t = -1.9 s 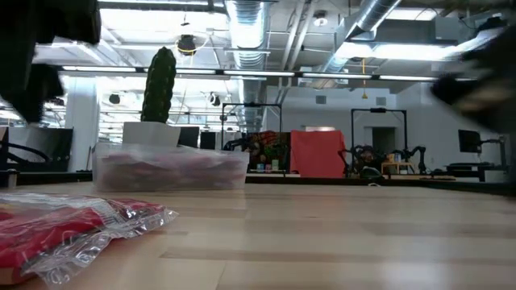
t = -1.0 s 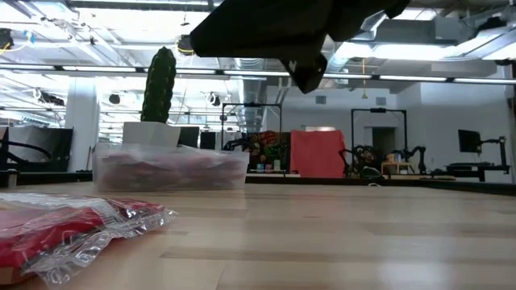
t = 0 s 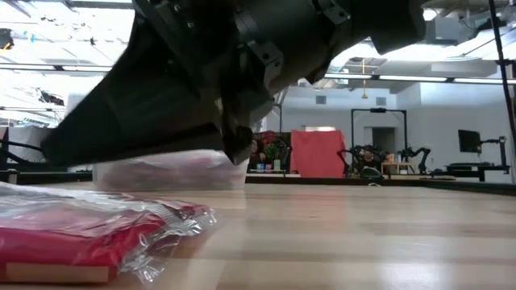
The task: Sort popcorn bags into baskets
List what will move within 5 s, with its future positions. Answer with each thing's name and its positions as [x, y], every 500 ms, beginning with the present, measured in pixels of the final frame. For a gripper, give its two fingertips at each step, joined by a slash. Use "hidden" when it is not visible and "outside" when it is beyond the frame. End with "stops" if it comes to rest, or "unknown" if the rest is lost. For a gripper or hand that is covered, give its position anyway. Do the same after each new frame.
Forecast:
red popcorn bag in clear wrapper: [73, 227] [89, 198] [105, 169] [124, 147] [141, 173] [147, 194] [140, 194] [129, 194] [118, 194] [131, 195] [155, 183]
robot's left gripper: outside outside outside [108, 55]/[108, 55] [142, 74]/[142, 74] [132, 82]/[133, 81] [86, 90]/[104, 69] [42, 196]/[87, 164] [98, 203]/[135, 168] [112, 197]/[127, 185] [128, 167]/[128, 167]
robot's right gripper: [53, 145]/[59, 148] [76, 141]/[81, 144] outside outside outside [269, 5]/[269, 5] [168, 125]/[169, 125] [189, 149]/[190, 149] [167, 211]/[167, 211] [141, 200]/[142, 200] [187, 111]/[188, 112]

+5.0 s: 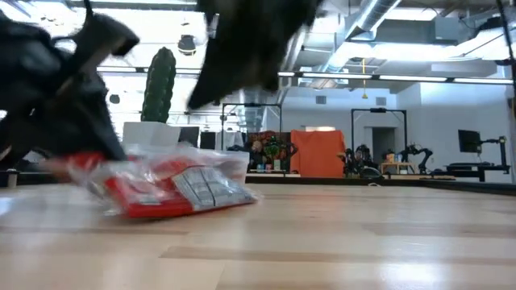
red popcorn bag in clear wrapper: [155, 183] [165, 108] [165, 70] [155, 84] [156, 110] [150, 137] [139, 153] stops
robot's left gripper: [128, 167]/[128, 167] [166, 47]/[166, 47] [163, 29]/[163, 29] [155, 39]/[155, 39] [154, 77]/[154, 77] [152, 95]/[157, 89] [140, 95]/[157, 75] [144, 92]/[157, 81] outside outside outside
robot's right gripper: [187, 111]/[188, 112] outside outside [336, 5]/[337, 6] [337, 8]/[337, 9] [339, 5]/[339, 7] outside outside outside outside outside

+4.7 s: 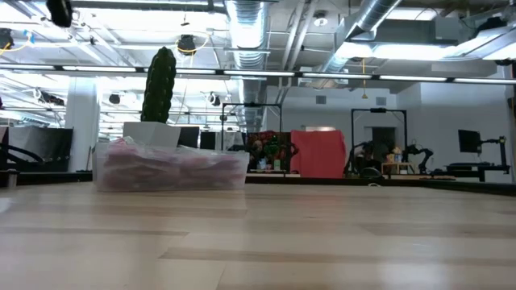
robot's left gripper: outside [115, 17]/[112, 3] [128, 71]/[123, 58] [125, 67]/[118, 55] stops
robot's right gripper: outside outside [418, 20]/[418, 22] [412, 56]/[411, 58] [414, 89]/[413, 90] stops

